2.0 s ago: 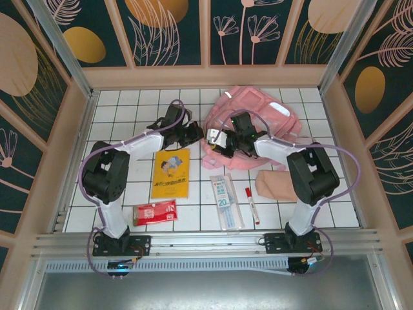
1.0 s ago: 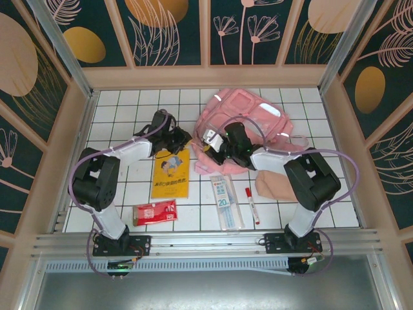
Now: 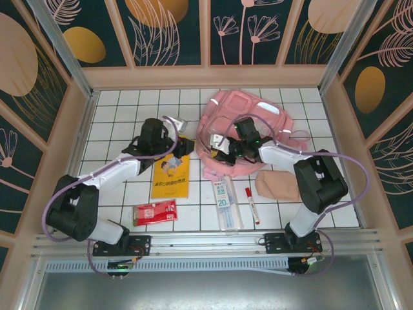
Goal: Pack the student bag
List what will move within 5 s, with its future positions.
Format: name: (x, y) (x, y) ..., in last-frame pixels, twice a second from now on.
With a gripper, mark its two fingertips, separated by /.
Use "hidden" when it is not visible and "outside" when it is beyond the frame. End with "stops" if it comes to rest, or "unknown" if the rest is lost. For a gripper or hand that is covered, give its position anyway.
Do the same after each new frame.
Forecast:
pink backpack: (244, 132) (245, 132) (246, 132) (247, 132) (243, 133) (241, 136) (238, 136) (233, 137) (229, 137) stops
robot's left gripper: (190, 140)/(195, 142) (204, 153)/(207, 158) (209, 152)/(211, 156) (207, 150)/(207, 150) (193, 141)/(193, 141) (200, 144)/(200, 144) (197, 144)/(197, 144) (182, 132)/(182, 132) (177, 124)/(183, 128) (208, 139)/(212, 148) (213, 144)/(215, 159)
robot's right gripper: (211, 155)/(211, 155) (216, 156)/(216, 156) (217, 156)/(217, 156) (218, 155)/(218, 155) (223, 153)/(223, 151) (206, 150)/(210, 138) (211, 156)/(211, 155) (216, 158)/(216, 157) (217, 153)/(224, 134) (274, 122)/(294, 132) (264, 138)/(280, 146)

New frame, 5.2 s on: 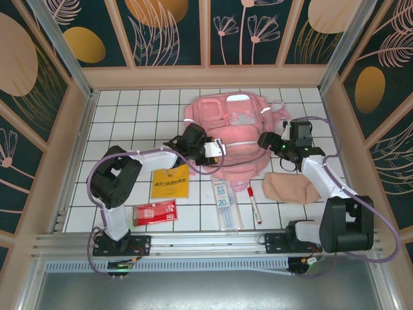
pink backpack: (230, 136) (232, 134) (232, 133) (232, 132) (232, 130) (231, 129) (231, 128) (229, 127) (227, 123) (223, 120) (221, 119)
peach fabric pencil pouch: (291, 188) (291, 188) (291, 188) (291, 188) (291, 188) (290, 187) (288, 181) (289, 173) stops
robot's left gripper: (214, 145)/(216, 158) (219, 141)/(219, 141) (212, 123)/(212, 123) (211, 112)/(211, 112) (212, 114)/(212, 114) (211, 111)/(211, 111) (210, 111)/(210, 111) (210, 111)/(210, 111) (209, 116)/(209, 116) (188, 116)/(197, 119) (145, 171)/(156, 166)
robot's right gripper: (261, 140)/(275, 147) (264, 139)/(279, 146) (268, 134)/(283, 141) (264, 140)/(279, 145) (276, 166)/(288, 180) (265, 186)/(275, 192) (266, 169)/(266, 169) (267, 163)/(267, 163) (265, 171)/(276, 176) (217, 164)/(226, 165) (184, 165)/(190, 165)

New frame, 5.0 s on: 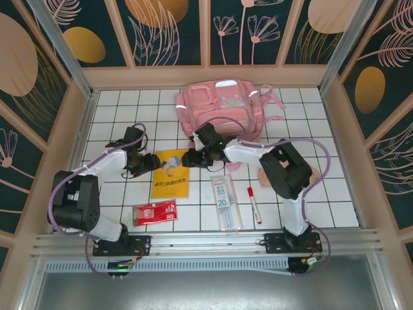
yellow book: (171, 174) (169, 174) (174, 172) (170, 166) (173, 149) (184, 142) (209, 131) (263, 120) (289, 120) (288, 124) (285, 127)
robot's left gripper: (145, 171)/(156, 167) (152, 172)/(163, 167) (157, 170)/(166, 165) (165, 163)/(167, 162) (166, 136)/(168, 135) (185, 135)/(185, 135) (185, 130)/(189, 131) (206, 123)/(212, 131) (208, 127)/(212, 138) (209, 128)/(211, 141) (206, 126)/(207, 137)
robot's right gripper: (184, 165)/(190, 165) (185, 165)/(185, 165) (188, 161)/(188, 161) (183, 162)/(183, 162) (190, 146)/(201, 145) (194, 152)/(197, 150) (208, 145)/(208, 145) (280, 121)/(281, 122) (289, 127)/(290, 128) (287, 131)/(288, 132) (285, 133)/(287, 134)

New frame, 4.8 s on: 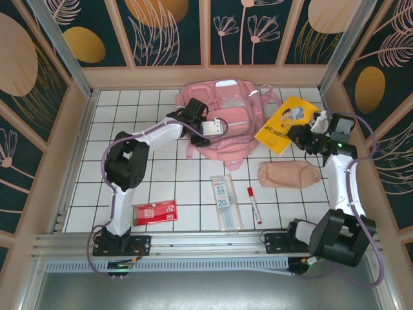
pink backpack: (221, 119) (224, 118) (228, 120) (232, 126) (233, 129) (231, 129) (223, 126) (216, 124) (211, 123) (208, 122) (206, 122)
yellow book: (287, 125) (282, 130) (269, 140) (247, 137) hidden hidden hidden hidden hidden hidden hidden
robot's left gripper: (206, 129)/(207, 141) (210, 125)/(210, 125) (211, 102)/(211, 102) (216, 104)/(216, 104) (218, 107)/(218, 107) (213, 107)/(213, 107) (203, 109)/(203, 109) (191, 115)/(191, 115) (188, 117)/(188, 117) (175, 124)/(183, 129) (194, 183)/(201, 183)
robot's right gripper: (286, 132)/(287, 133) (282, 135)/(283, 136) (270, 147)/(271, 148) (245, 144)/(245, 145) (224, 117)/(224, 119) (222, 114)/(225, 124) (237, 128)/(243, 138) (240, 157)/(250, 162) (223, 193)/(233, 194) (224, 196)/(233, 196) (227, 193)/(235, 194)

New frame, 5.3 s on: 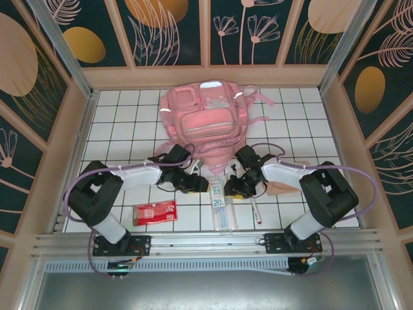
clear plastic ruler pack: (222, 203) (214, 203) (210, 203) (214, 200) (221, 199) stops
robot's left gripper: (200, 191)/(207, 190) (203, 192)/(208, 191) (203, 192)/(207, 191) (198, 178)/(204, 179) (185, 153)/(197, 157) (177, 146)/(197, 154) (188, 129)/(206, 142) (182, 161)/(196, 167) (192, 171)/(207, 176) (152, 113)/(167, 106) (164, 125)/(167, 124)
robot's right gripper: (226, 196)/(233, 197) (219, 195)/(223, 196) (216, 195)/(217, 196) (220, 192)/(220, 192) (228, 191)/(230, 191) (248, 173)/(258, 177) (249, 169)/(261, 173) (230, 190)/(239, 191) (236, 179)/(244, 182) (214, 153)/(225, 155) (221, 142)/(229, 145)

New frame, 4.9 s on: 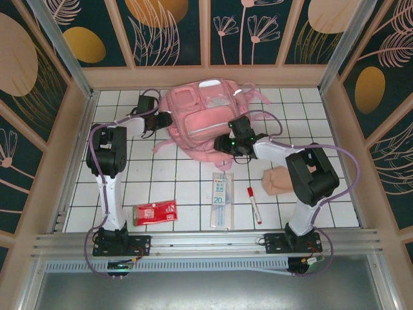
pink backpack: (205, 120) (207, 120) (209, 119) (211, 119) (211, 119) (212, 119) (210, 119) (198, 119) (193, 122) stops
robot's left gripper: (161, 124)/(169, 121) (168, 135)/(168, 135) (176, 141)/(176, 141) (179, 143)/(179, 143) (179, 143)/(179, 143) (180, 143)/(180, 143) (181, 143)/(181, 143) (161, 135)/(162, 135) (157, 152)/(166, 145) (166, 162)/(173, 153) (172, 158)/(174, 156)
robot's right gripper: (217, 146)/(225, 148) (229, 129)/(236, 131) (235, 134)/(245, 136) (185, 154)/(194, 153) (186, 151)/(192, 152) (190, 153)/(190, 153) (196, 155)/(196, 155) (216, 163)/(216, 163) (195, 166)/(195, 166) (180, 171)/(181, 171) (184, 167)/(192, 165)

